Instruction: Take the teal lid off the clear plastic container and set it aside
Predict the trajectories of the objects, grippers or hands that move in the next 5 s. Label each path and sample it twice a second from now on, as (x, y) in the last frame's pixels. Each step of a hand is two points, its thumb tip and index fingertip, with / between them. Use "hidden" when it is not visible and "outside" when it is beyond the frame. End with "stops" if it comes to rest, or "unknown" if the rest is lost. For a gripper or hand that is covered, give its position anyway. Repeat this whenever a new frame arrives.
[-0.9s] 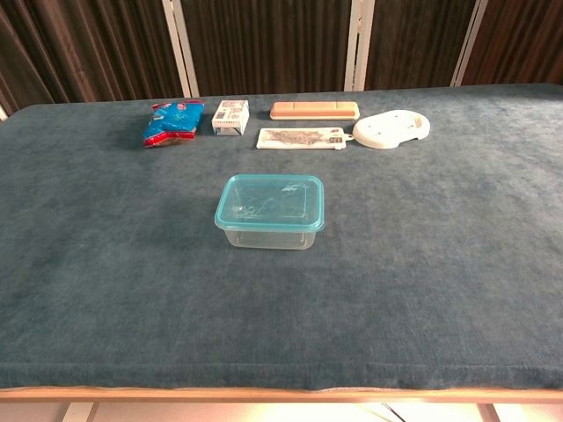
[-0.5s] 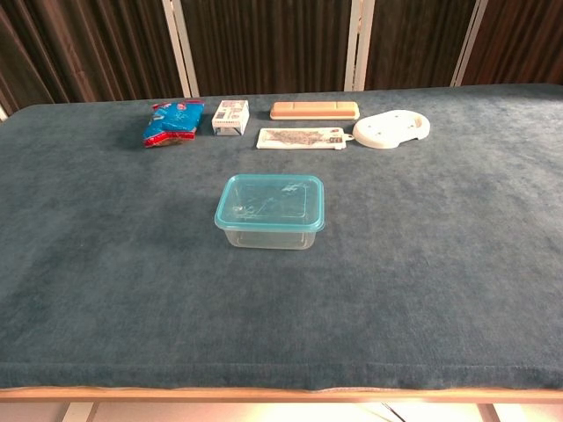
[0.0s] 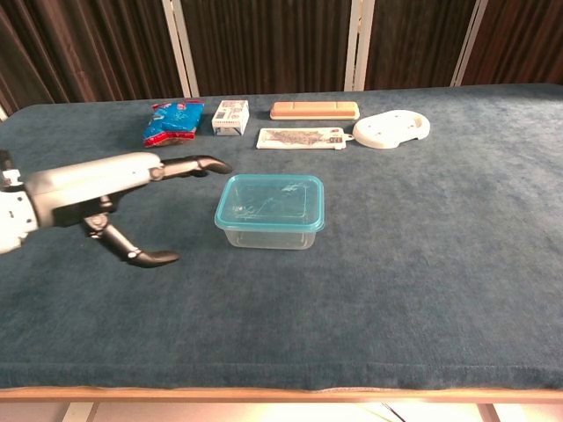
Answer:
teal plastic lid: (271, 202) (271, 202) (272, 201) (274, 199) (276, 204) (289, 225) (288, 231) (291, 234) stops
clear plastic container: (271, 214) (271, 214) (272, 213) (274, 210) (276, 215) (288, 237) (288, 242) (291, 245) stops
left robot hand: (178, 256)/(230, 170) (238, 229)/(274, 157) (247, 232)/(279, 165) (252, 232)/(283, 169) (252, 241)/(285, 176) (261, 263)/(300, 191) (261, 269)/(300, 194) (264, 273)/(301, 196) (266, 276)/(303, 198) stops
right robot hand: outside outside outside outside outside (460, 257)/(388, 158) (405, 286)/(354, 222) (362, 287)/(332, 245) (345, 280)/(326, 247) (340, 278)/(322, 246) (338, 276)/(320, 242)

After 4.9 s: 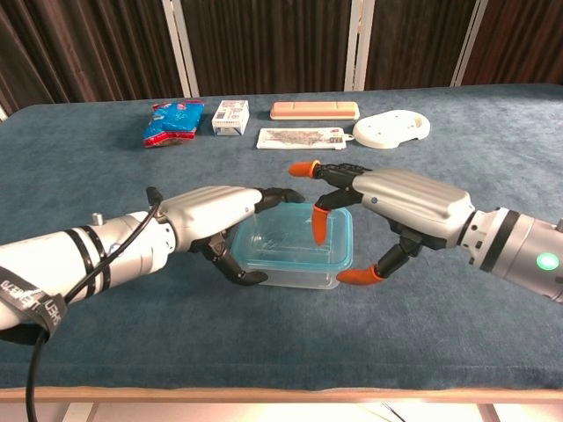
teal plastic lid: (293, 236) (294, 235) (294, 232) (294, 230) (293, 230) (291, 230) (294, 225) (302, 204) (356, 142) (407, 169) (439, 211)
clear plastic container: (292, 248) (294, 249) (294, 250) (294, 252) (294, 253) (291, 255) (293, 255) (295, 264) (289, 276) stops
left robot hand: (267, 277)/(304, 200) (268, 278)/(305, 201) (268, 280)/(306, 203) (267, 282)/(306, 204) (268, 283)/(305, 205) (266, 286)/(304, 206) (261, 273)/(301, 190) (236, 247)/(275, 161) (172, 208)/(206, 117) (106, 211)/(136, 121) (51, 219)/(79, 130)
right robot hand: (338, 277)/(319, 244) (339, 271)/(321, 237) (338, 260)/(321, 228) (334, 255)/(319, 228) (323, 251)/(315, 234) (316, 249)/(312, 236) (313, 243)/(312, 231) (312, 208)/(313, 195) (362, 132)/(365, 124) (405, 166)/(392, 156) (440, 229)/(398, 180)

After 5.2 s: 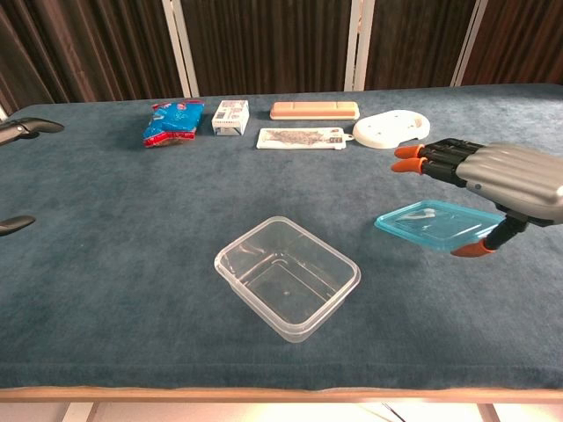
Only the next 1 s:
teal plastic lid: (442, 224) (442, 244) (442, 244)
right robot hand: (452, 253)/(392, 168) (541, 258)/(457, 165) outside

